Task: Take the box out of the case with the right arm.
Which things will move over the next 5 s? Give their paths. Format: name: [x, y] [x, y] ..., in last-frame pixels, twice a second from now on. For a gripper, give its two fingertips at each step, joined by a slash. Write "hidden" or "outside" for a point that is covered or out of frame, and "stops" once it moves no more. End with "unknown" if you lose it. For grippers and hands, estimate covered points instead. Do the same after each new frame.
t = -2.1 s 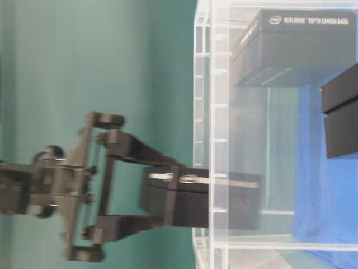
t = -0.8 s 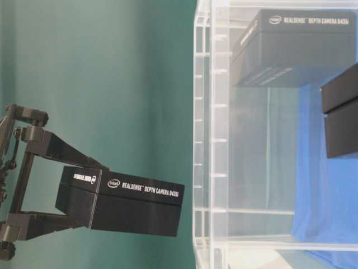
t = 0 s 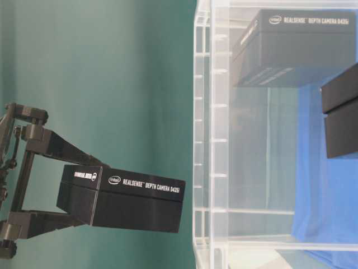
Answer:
black RealSense camera box: [123, 198] [123, 198] [123, 198] [122, 200] [121, 204] [119, 208] [110, 220] [90, 243] [90, 246] [92, 246] [198, 246]
robot's right gripper: [88, 216]/[99, 168] [88, 216]/[99, 167] [88, 216]/[99, 167] [89, 216]/[99, 167] [88, 216]/[99, 167] [86, 219]/[96, 167] [66, 239]/[82, 173] [24, 265]/[52, 172] outside/[44, 169] outside/[46, 169] outside/[68, 170]

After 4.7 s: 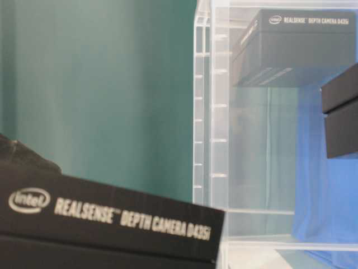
black RealSense camera box: [93, 246] [266, 246] [317, 254] [357, 261] stops
robot's right gripper: [17, 268]/[47, 170] outside/[141, 177] outside/[316, 199] outside outside outside/[294, 187] outside/[184, 180] [165, 248]/[172, 129] [133, 129]/[130, 14] outside outside

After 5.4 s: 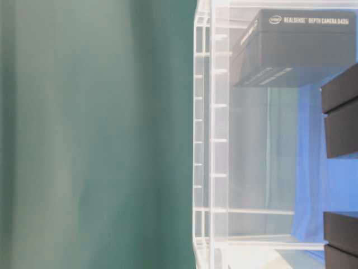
robot's right gripper: outside outside outside outside [158, 82]/[165, 21] [156, 94]/[161, 31] [156, 94]/[161, 31] [156, 94]/[161, 31] [156, 93]/[161, 30] [156, 93]/[161, 30] [159, 92]/[164, 28]

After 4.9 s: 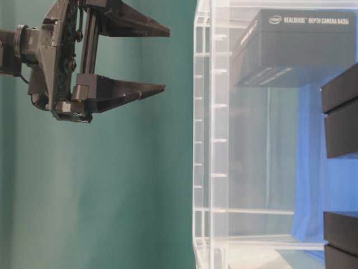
black RealSense camera box: [294, 49] [294, 49] [294, 49] [294, 49] [295, 48] [294, 48] [235, 48] [167, 46] [123, 43] stops
robot's right gripper: [157, 92]/[162, 29] [184, 85]/[187, 22] [237, 87]/[240, 24] [257, 93]/[258, 29] [257, 83]/[259, 36] [257, 82]/[259, 35] [201, 80]/[201, 34] [125, 80]/[126, 34] [99, 75]/[100, 28] stops

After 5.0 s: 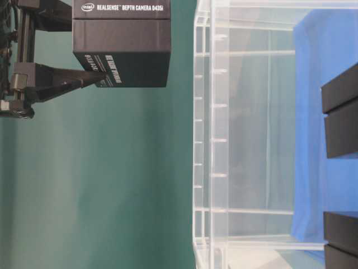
black RealSense camera box: [123, 43] [123, 38] [122, 34] [112, 10] [101, 0] [103, 0] [239, 0] [357, 0] stops
robot's right gripper: [99, 75]/[100, 28] [99, 74]/[100, 28] [99, 67]/[98, 19] [88, 51]/outside [56, 3]/outside outside outside outside outside outside outside

